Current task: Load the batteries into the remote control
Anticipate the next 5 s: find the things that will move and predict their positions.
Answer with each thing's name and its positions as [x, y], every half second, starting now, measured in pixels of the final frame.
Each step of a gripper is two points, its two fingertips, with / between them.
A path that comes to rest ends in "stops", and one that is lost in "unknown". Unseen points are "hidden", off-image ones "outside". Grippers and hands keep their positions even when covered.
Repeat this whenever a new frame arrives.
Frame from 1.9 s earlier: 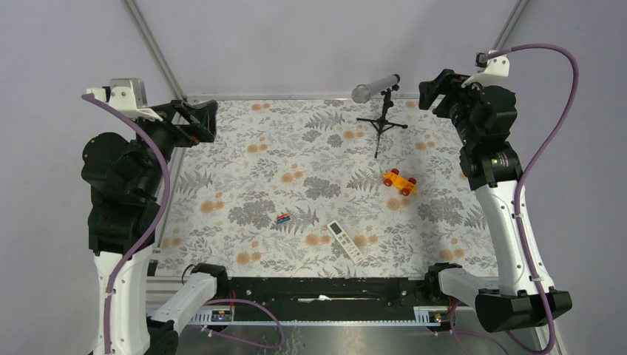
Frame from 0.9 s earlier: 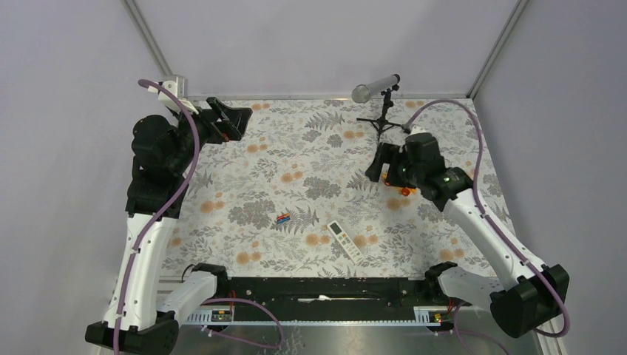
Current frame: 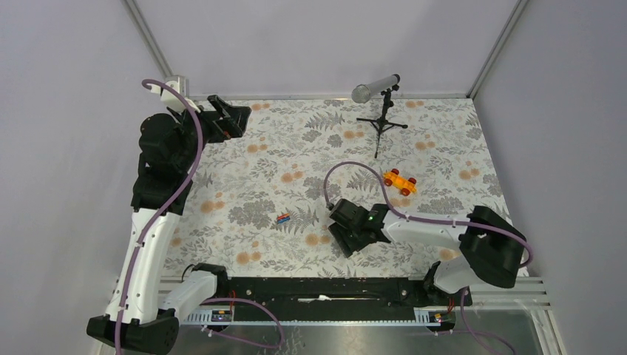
white remote control: [345, 241] [345, 241] [327, 187] [314, 160] [306, 164] [304, 167] [294, 168] [287, 169] [281, 165] [285, 144] [280, 144]
white battery cover: hidden hidden hidden hidden [310, 181] [308, 183] hidden [293, 183] [290, 179] [294, 161] [291, 161]
robot's left gripper: [220, 111]/[248, 107] [219, 115]/[247, 111] [240, 139]/[262, 133] [277, 144]/[290, 140] [296, 150]/[304, 145] [306, 150]/[308, 146] [287, 151]/[293, 144] [278, 160]/[285, 153] [276, 157]/[290, 139] [279, 144]/[283, 135] [281, 135]/[282, 133]
robot's right gripper: [346, 251]/[360, 241] [348, 248]/[357, 241] [328, 201]/[337, 198] [310, 168]/[314, 170] [304, 171]/[305, 174] [303, 174]/[303, 177] [286, 179]/[298, 175] [289, 176]/[295, 174] [288, 169]/[291, 169] [291, 153]/[292, 154] [287, 153]/[288, 155]

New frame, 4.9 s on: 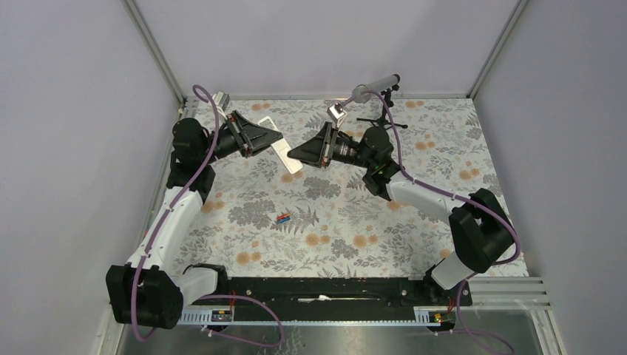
white remote control: [280, 145] [278, 139] [277, 137] [275, 137] [273, 138] [274, 146] [273, 151] [266, 154] [265, 158] [264, 161] [260, 167]
white battery cover: [291, 162] [290, 154] [292, 151] [290, 149] [289, 149] [292, 159] [296, 169] [318, 182] [333, 201] [338, 211] [339, 212]
robot's left gripper: [281, 135]/[282, 134] [279, 128]/[279, 125] [277, 129]/[277, 126] [274, 130]/[274, 127] [267, 126]/[267, 122] [266, 137]/[267, 134] [263, 141]/[265, 138] [258, 147]/[261, 144] [259, 151]/[262, 149] [258, 153]/[261, 150] [254, 158]/[258, 156]
robot's right gripper: [287, 154]/[288, 155] [280, 147]/[286, 155] [279, 140]/[284, 151] [281, 140]/[284, 146] [284, 141]/[287, 148] [285, 152]/[290, 159] [289, 163]/[291, 167] [308, 177]/[308, 177] [330, 198]/[330, 199] [333, 206]/[341, 213] [340, 195]/[349, 198]

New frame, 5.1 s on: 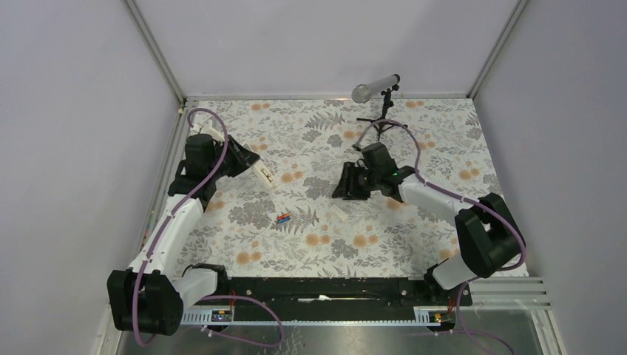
white remote control: [260, 168] [242, 173] [235, 176] [230, 179] [227, 181] [228, 181] [228, 181] [228, 181] [228, 182] [230, 182] [231, 187]
blue battery: [283, 221] [283, 221] [288, 230] [294, 241] [300, 252] hidden hidden hidden [307, 263] stops
robot's left gripper: [253, 158]/[257, 156] [236, 163]/[240, 160] [220, 173]/[224, 169] [221, 173]/[224, 170] [222, 174]/[225, 171] [223, 175]/[226, 171] stops
robot's right gripper: [332, 196]/[342, 197] [274, 213]/[279, 208] [273, 216]/[278, 208] [282, 220]/[287, 210] [287, 225]/[296, 211] [310, 271]/[312, 251] [314, 271]/[314, 253] [313, 267]/[314, 251] [302, 244]/[319, 232] [309, 257]/[325, 261] [304, 261]/[316, 266]

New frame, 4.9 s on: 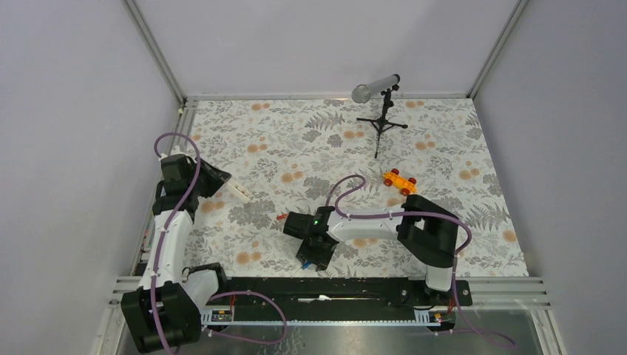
white remote control: [231, 186] [232, 187] [234, 186] [240, 184] [268, 185] [283, 181] stops
blue battery: [307, 263] [307, 265] [308, 265] [308, 265] hidden hidden [301, 190] [295, 193] [292, 194] stops
robot's left gripper: [225, 178]/[228, 175] [226, 180]/[229, 177] [227, 179]/[230, 176] [228, 178]/[231, 175] [262, 177]/[265, 176] [287, 171]/[288, 173] [291, 170]/[292, 171] stops
robot's right gripper: [305, 263]/[317, 268] [307, 262]/[312, 264] [307, 262]/[312, 264] [310, 258]/[312, 259] [334, 216]/[336, 216] [333, 181]/[335, 180] [296, 191]/[298, 189] [290, 193]/[292, 191] stops

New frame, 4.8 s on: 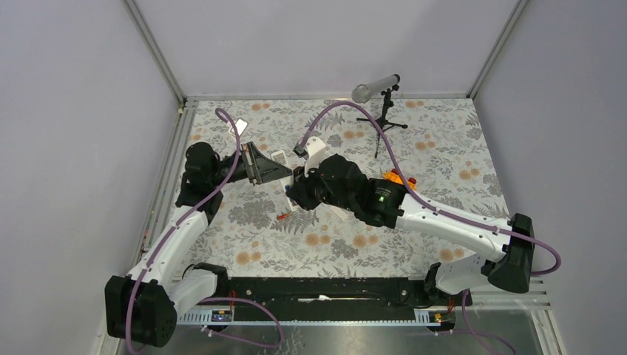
white remote control: [286, 180] [287, 177] [288, 175] [289, 172] [289, 170] [289, 168] [290, 168] [292, 167] [289, 157] [287, 153] [285, 153]
blue battery: [290, 193] hidden hidden hidden hidden hidden hidden hidden [297, 169] stops
robot's left gripper: [291, 170]/[292, 170] [292, 167]/[293, 167] [293, 166]/[294, 165] [293, 162]/[294, 161] [294, 159]/[294, 158] [294, 159]/[294, 158] [294, 159]/[294, 157] [295, 159]/[295, 157] [292, 146]/[292, 145] [287, 141]/[286, 139] [285, 142]/[285, 142]
robot's right gripper: [287, 192]/[289, 190] [286, 192]/[290, 189] [289, 187]/[290, 186] [290, 180]/[291, 179] [291, 172]/[292, 171] [291, 175]/[293, 175] [288, 177]/[294, 173] [278, 169]/[302, 158] [297, 149]/[321, 156] [286, 154]/[302, 166] [283, 153]/[298, 165]

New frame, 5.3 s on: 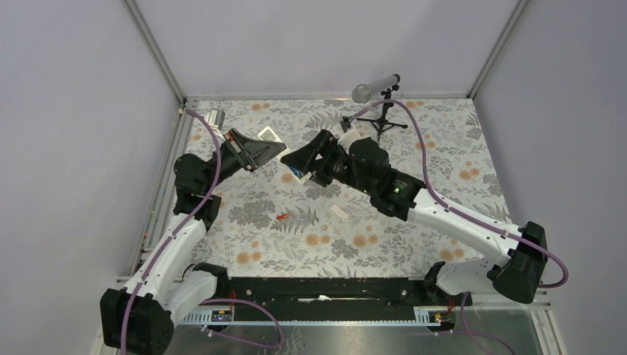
white remote control: [284, 155] [282, 156] [282, 157] [282, 157] [284, 153] [281, 150] [278, 151] [275, 154] [254, 167] [221, 187] [214, 196]
robot's left gripper: [285, 144]/[285, 143] [283, 145]/[284, 145] [283, 146]/[284, 146] [284, 147]/[284, 146] [286, 142]/[286, 141] [281, 139]/[280, 138] [280, 142]/[280, 140] [280, 142]/[280, 141] [245, 153]/[247, 151] [214, 177]/[218, 174] [206, 186]/[210, 182]
robot's right gripper: [282, 158]/[295, 167] [281, 161]/[296, 170] [283, 160]/[295, 168] [286, 163]/[294, 168] [288, 160]/[294, 162] [290, 156]/[304, 160] [292, 165]/[302, 165] [287, 168]/[300, 169] [295, 180]/[310, 174] [276, 220]/[286, 204] [282, 222]/[285, 209]

